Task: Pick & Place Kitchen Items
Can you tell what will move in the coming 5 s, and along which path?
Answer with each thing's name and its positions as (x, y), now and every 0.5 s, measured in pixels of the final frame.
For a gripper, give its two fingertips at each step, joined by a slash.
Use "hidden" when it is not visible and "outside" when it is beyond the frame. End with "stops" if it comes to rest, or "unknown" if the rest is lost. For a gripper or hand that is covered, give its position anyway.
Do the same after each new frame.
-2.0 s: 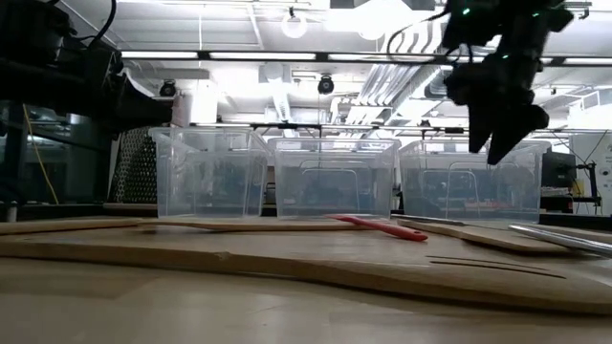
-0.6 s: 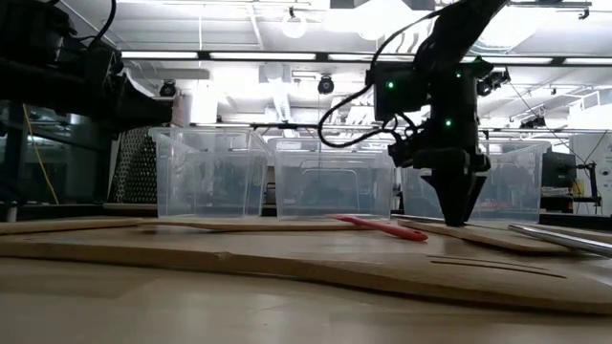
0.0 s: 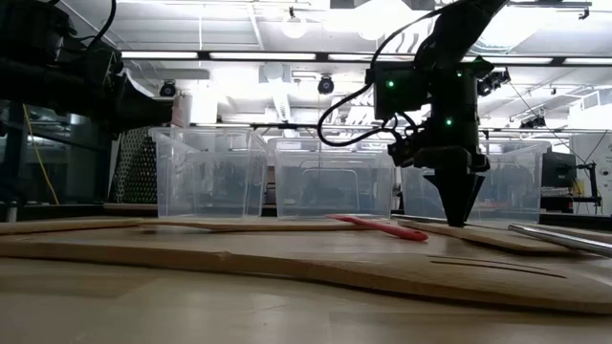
silver table knife: (449, 222) (447, 222) (449, 222) (436, 184) (422, 147) (375, 103) (339, 85) (334, 108) (331, 134) (337, 176) (341, 211)
robot's right gripper: (457, 226)/(461, 224) (459, 226)/(460, 225) (462, 224)/(463, 224) (444, 204)/(445, 204) (414, 151)/(415, 152) (373, 100)/(375, 102) (331, 66)/(332, 67) (332, 104)/(332, 103) (332, 135)/(331, 134) (333, 157)/(332, 156) (340, 163)/(338, 161)

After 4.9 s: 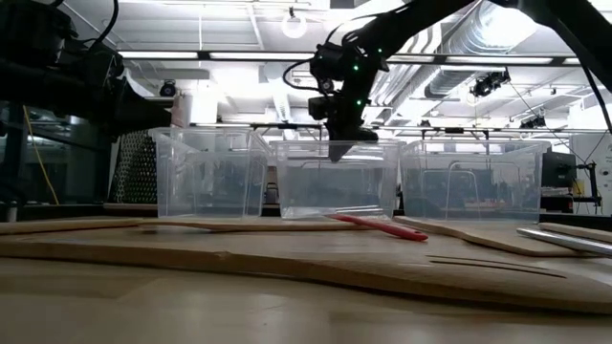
robot's right gripper: (338, 161)/(337, 160) (338, 160)/(335, 156) (331, 119)/(333, 116) (355, 97)/(369, 103) (390, 107)/(407, 113) (468, 113)/(486, 123) (526, 125)/(576, 136) (572, 210)/outside (569, 250)/outside (583, 251)/outside (596, 252)/(604, 252)

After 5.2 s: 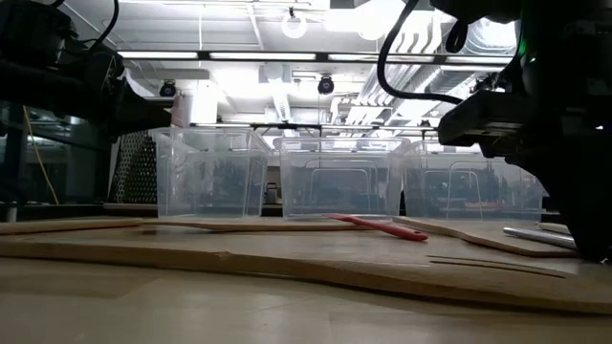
silver table knife: (587, 247) (523, 142) (427, 80) (363, 69) (348, 79) (342, 109) (342, 138) (341, 151) (330, 197) (326, 215) (326, 215)
robot's right gripper: (610, 250)/outside (553, 139)/(560, 141) (390, 81)/(393, 83) (353, 59)/(354, 60) (347, 72)/(347, 71) (332, 116)/(332, 115) (333, 143)/(333, 142) (334, 145)/(334, 144) (334, 145)/(335, 142) (336, 128)/(339, 124) (333, 111)/(339, 110)

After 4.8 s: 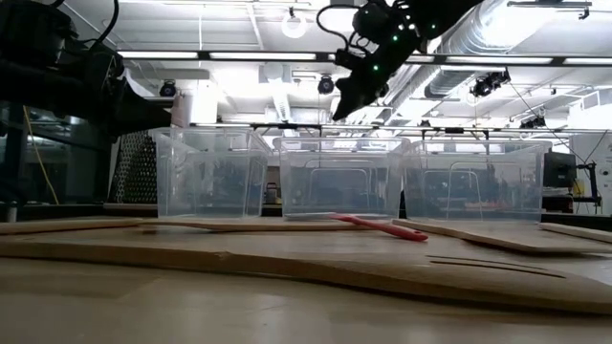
robot's right gripper: (335, 118)/(341, 116) (338, 96)/(344, 96) (360, 82)/(363, 83) (385, 75)/(389, 83) (393, 70)/(405, 82) (390, 106)/(416, 120) (365, 160)/(396, 171) (360, 176)/(391, 183) (359, 201)/(389, 204) (358, 217)/(387, 218) (357, 227)/(376, 228)

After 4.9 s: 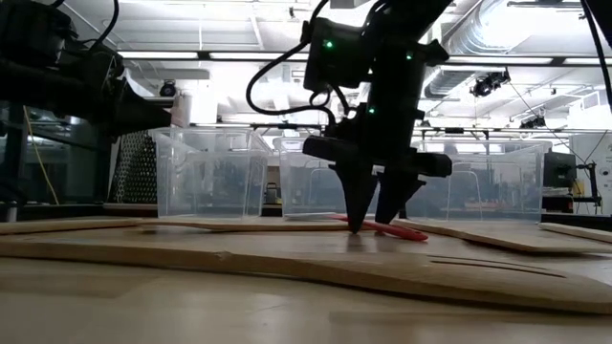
red silicone spatula: (379, 226) (372, 226) (372, 225) (371, 223) (365, 213) (351, 182) (321, 110) (311, 103) (346, 84) (392, 59) (437, 89)
robot's right gripper: (356, 227)/(378, 228) (362, 228)/(369, 228) (365, 228)/(368, 228) (367, 219)/(368, 219) (361, 217)/(361, 217) (347, 174)/(347, 174) (314, 94)/(314, 94) (300, 95)/(300, 95) (345, 84)/(345, 84) (393, 62)/(393, 62) (439, 93)/(439, 93)

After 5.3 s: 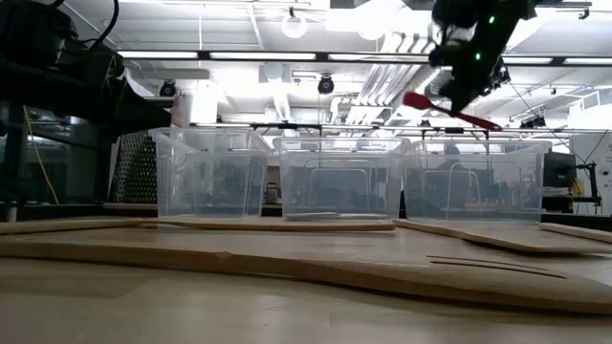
red silicone spatula: (450, 112) (474, 149) (481, 167) (481, 196) (481, 205) (481, 206) stops
robot's right gripper: (453, 114)/(453, 114) (474, 148)/(474, 148) (479, 157)/(479, 155) (470, 147)/(472, 140) (460, 124)/(476, 119) (432, 119)/(444, 126) (439, 142)/(449, 151) (419, 160)/(439, 172) (420, 180)/(445, 191) (429, 173)/(454, 180) (408, 178)/(432, 179)

